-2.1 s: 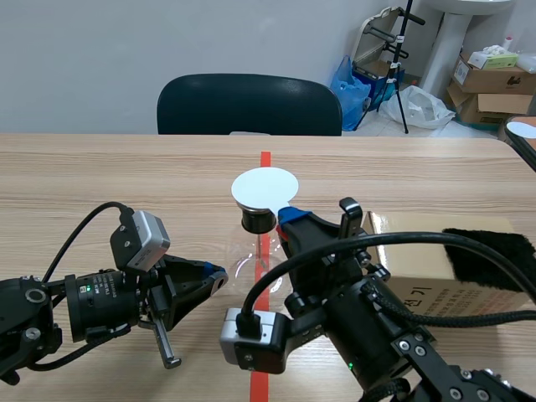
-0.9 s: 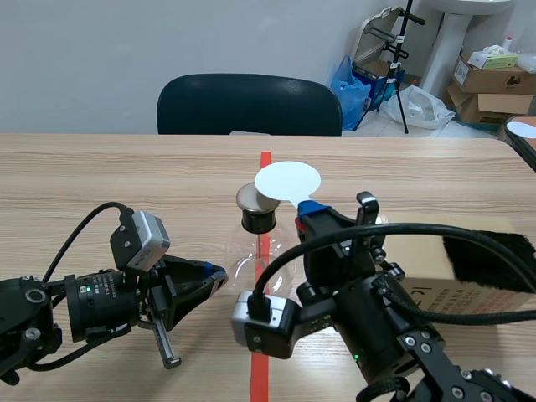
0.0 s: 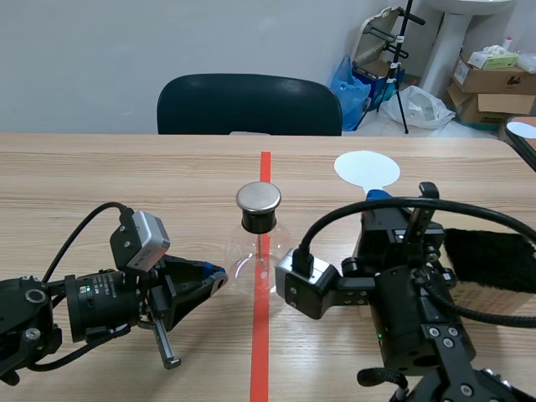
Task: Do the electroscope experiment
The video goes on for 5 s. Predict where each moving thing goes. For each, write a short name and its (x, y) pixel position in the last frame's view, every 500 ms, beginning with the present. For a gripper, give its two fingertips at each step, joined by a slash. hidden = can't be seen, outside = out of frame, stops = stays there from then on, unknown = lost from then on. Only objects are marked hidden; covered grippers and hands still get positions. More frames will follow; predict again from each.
white paddle with red tape: (368, 180) (330, 188) (291, 195) (260, 201) (260, 201) (267, 199) (303, 190) (356, 181) (372, 180) stops
robot's right gripper: (373, 205)/(373, 203) (354, 206)/(355, 205) (303, 217)/(304, 216) (279, 227)/(279, 226) (279, 227)/(279, 226) (280, 227)/(280, 225) (317, 213)/(318, 212) (363, 205)/(364, 204) (378, 204)/(379, 203) stops

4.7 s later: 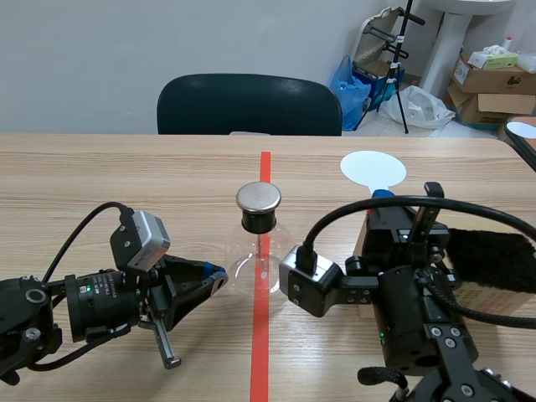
white paddle with red tape: (374, 180) (374, 180) (374, 180) (375, 180) (375, 181) (377, 181) (386, 183) (402, 186) (429, 207) (424, 240) (422, 256)
robot's left gripper: (225, 275)/(225, 275) (225, 275)/(225, 275) (225, 275)/(225, 275) (225, 275)/(225, 275) (225, 275)/(225, 275) (225, 275)/(225, 275) (225, 275)/(225, 275) (220, 276)/(220, 276) (134, 268)/(134, 268) (80, 266)/(80, 266) (77, 217)/(85, 328)
robot's right gripper: (378, 204)/(379, 203) (378, 204)/(379, 203) (378, 204)/(379, 203) (378, 204)/(379, 203) (379, 205)/(379, 204) (379, 205)/(379, 204) (379, 206)/(379, 205) (405, 210)/(406, 209) (449, 222)/(450, 221) (433, 264)/(434, 263) (433, 281)/(434, 280)

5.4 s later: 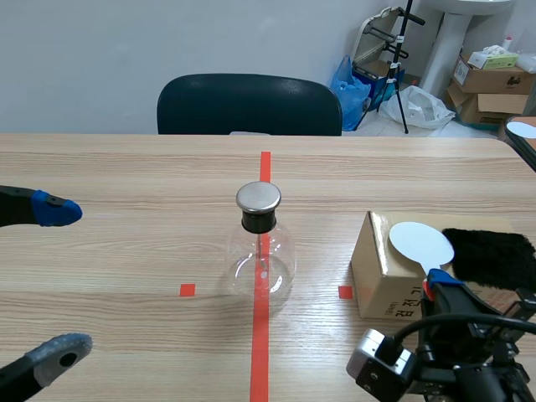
robot's right gripper: (431, 282)/(432, 281) (421, 298)/(444, 263) (414, 308)/(454, 250) (414, 308)/(454, 250) (414, 308)/(454, 250) (414, 308)/(454, 250) (414, 308)/(454, 250) (414, 308)/(454, 250) (414, 308)/(454, 250) (414, 308)/(454, 250) (425, 309)/(467, 251)

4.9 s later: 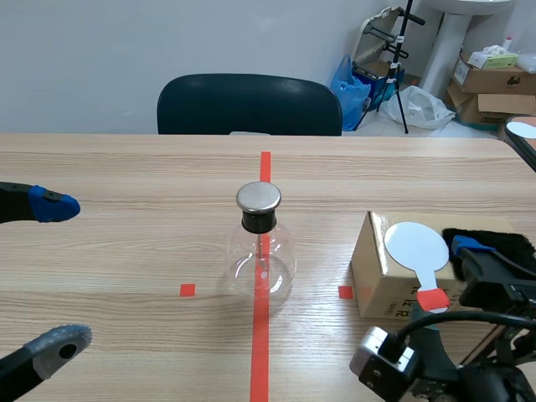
robot's left gripper: (75, 212)/(84, 320) (69, 157)/(106, 226) (84, 117)/(150, 157) (87, 115)/(160, 156) (81, 110)/(156, 152) stops
robot's right gripper: (419, 308)/(459, 250) (449, 327)/outside (420, 301)/outside (389, 282)/(472, 196) (356, 280)/(433, 192) (356, 280)/(433, 191) (355, 278)/(433, 190) (354, 264)/(436, 176) stops

